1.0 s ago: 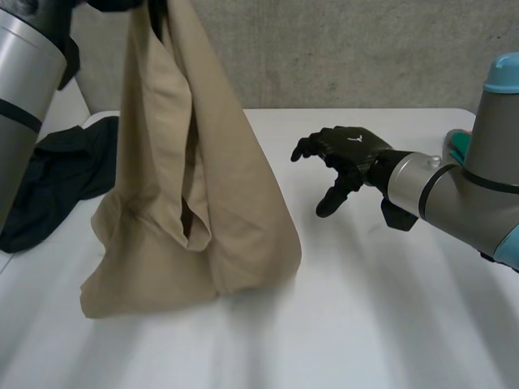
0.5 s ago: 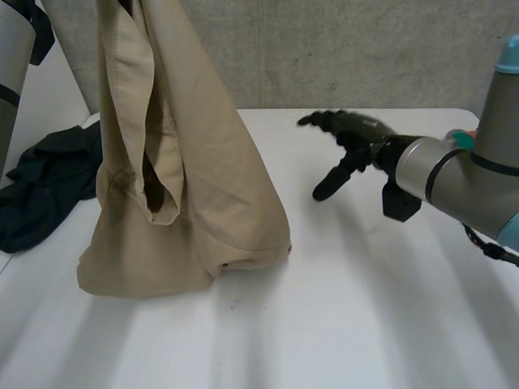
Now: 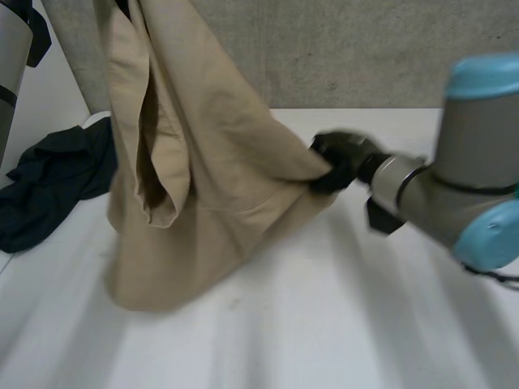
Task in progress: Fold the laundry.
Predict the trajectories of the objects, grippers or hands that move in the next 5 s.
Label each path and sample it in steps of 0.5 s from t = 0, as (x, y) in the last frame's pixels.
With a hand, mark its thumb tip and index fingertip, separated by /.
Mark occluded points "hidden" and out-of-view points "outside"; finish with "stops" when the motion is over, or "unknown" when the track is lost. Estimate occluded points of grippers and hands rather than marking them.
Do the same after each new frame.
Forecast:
khaki shorts: (201, 154) (261, 243) (273, 254) (279, 261) (268, 220) (239, 76) (261, 151) (282, 227) (287, 258) (281, 260) (276, 263)
left robot hand: (128, 18)/(135, 1) (162, 194)/(165, 180) (147, 196)/(156, 159) (148, 212)/(158, 173) (165, 235)/(173, 219) outside outside (184, 207)/(205, 162) (177, 210)/(198, 162) (165, 216)/(186, 161) (152, 222)/(174, 160)
right robot hand: (315, 187)/(315, 157) (357, 267)/(323, 236) (361, 227)/(318, 174) (338, 215)/(299, 159) (298, 230)/(284, 209) outside outside (381, 301)/(350, 278) (379, 299)/(348, 274) (376, 294)/(345, 268) (373, 290)/(342, 262)

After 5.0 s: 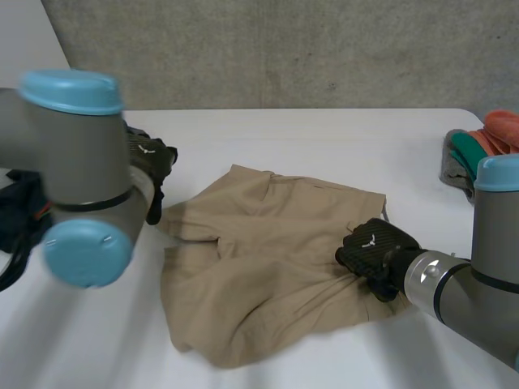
khaki shorts: (276, 263) (282, 251) (288, 250) (264, 229) (255, 195) (250, 178) (266, 228) (273, 249) stops
left robot hand: (152, 222)/(174, 160) (170, 354)/(200, 290) (204, 297)/(221, 271) (156, 192)/(165, 175) (160, 181)/(169, 168) (163, 179)/(175, 161) (160, 211)/(185, 158) (179, 209)/(207, 159) (188, 196)/(210, 162) (180, 192)/(195, 164) (170, 198)/(180, 172)
right robot hand: (373, 290)/(342, 262) (369, 261)/(350, 243) (377, 252)/(361, 234) (400, 191)/(382, 180) (371, 184)/(354, 167) (353, 193)/(335, 173) (376, 269)/(354, 254) (378, 304)/(354, 288) (374, 307)/(350, 288) (374, 305)/(352, 287) (373, 298)/(352, 282)

